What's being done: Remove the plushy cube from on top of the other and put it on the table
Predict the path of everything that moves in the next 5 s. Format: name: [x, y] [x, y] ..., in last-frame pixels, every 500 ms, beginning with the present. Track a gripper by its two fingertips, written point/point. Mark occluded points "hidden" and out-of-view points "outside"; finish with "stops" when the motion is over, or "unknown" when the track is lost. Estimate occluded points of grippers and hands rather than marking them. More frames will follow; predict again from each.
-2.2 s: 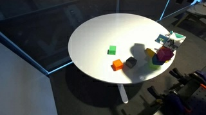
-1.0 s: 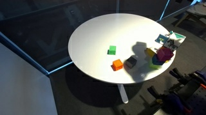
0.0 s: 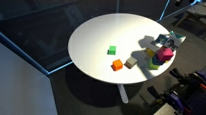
gripper: [191, 3]/[177, 6] [191, 10]/[179, 13] [185, 17]/[175, 21] [183, 19]/[173, 24] [183, 20]/[173, 25] [183, 25]/[174, 30] [184, 30]/[176, 36] [183, 33]/[176, 39] [183, 34]/[176, 40] [182, 36]/[176, 42] [180, 40]/[175, 44]

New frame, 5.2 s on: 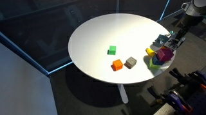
plush cube with zebra picture: [174, 42] [168, 37] [162, 33] [156, 32] [151, 39] [146, 42] [142, 43] [138, 45] stops
gripper: [179, 40]/[176, 43] [179, 34]/[177, 36] [171, 27]/[169, 28] [158, 33]/[156, 35] [153, 40]/[151, 41] [147, 41]/[145, 42] [141, 41]/[139, 42] [139, 43]/[137, 44] [141, 43]/[136, 46] [143, 40]/[135, 45] [145, 33]/[137, 38]

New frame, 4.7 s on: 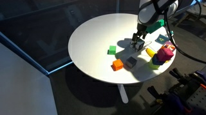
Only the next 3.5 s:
gripper: [143, 39]/[135, 44] [147, 30]/[138, 35] [157, 28]/[149, 33] [170, 29]/[163, 36] [178, 29]/[170, 37] [177, 29]/[170, 36] [178, 27]/[169, 34] [178, 27]/[169, 33]

